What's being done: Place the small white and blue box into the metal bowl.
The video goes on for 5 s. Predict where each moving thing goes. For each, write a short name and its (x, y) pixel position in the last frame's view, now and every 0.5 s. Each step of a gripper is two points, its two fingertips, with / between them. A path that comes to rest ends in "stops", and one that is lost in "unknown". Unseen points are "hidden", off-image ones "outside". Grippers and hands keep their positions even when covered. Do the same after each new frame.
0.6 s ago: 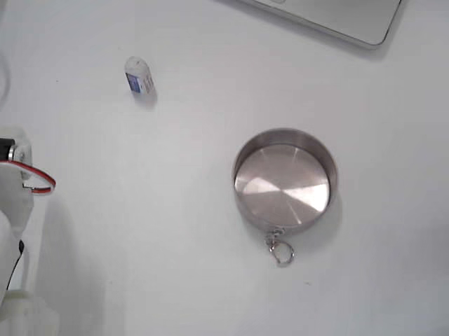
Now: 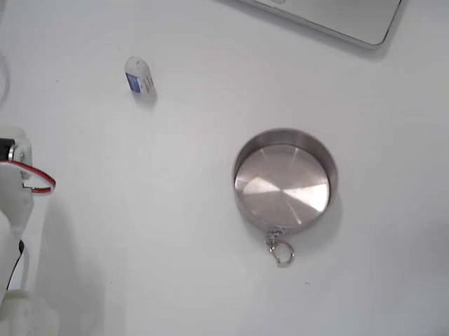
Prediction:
white robot gripper: outside outside outside outside outside outside (87, 88)/(93, 91) (110, 83)/(115, 87) (122, 65)/(138, 72) (123, 73)/(182, 92) (125, 70)/(186, 89)

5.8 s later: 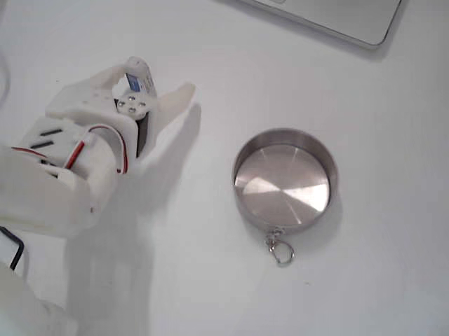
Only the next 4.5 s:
small white and blue box: (140, 76) (140, 76) (140, 76) (169, 89) (219, 110) (269, 131) (257, 162) (272, 185) (275, 189) (275, 189)
white robot gripper: (128, 66)/(192, 85) (129, 63)/(180, 77) (131, 61)/(169, 70) (165, 71)/(194, 80) (220, 90)/(243, 104) (275, 109)/(292, 127) (280, 127)/(308, 150) (171, 26)/(208, 28) outside (6, 40)/(11, 39)

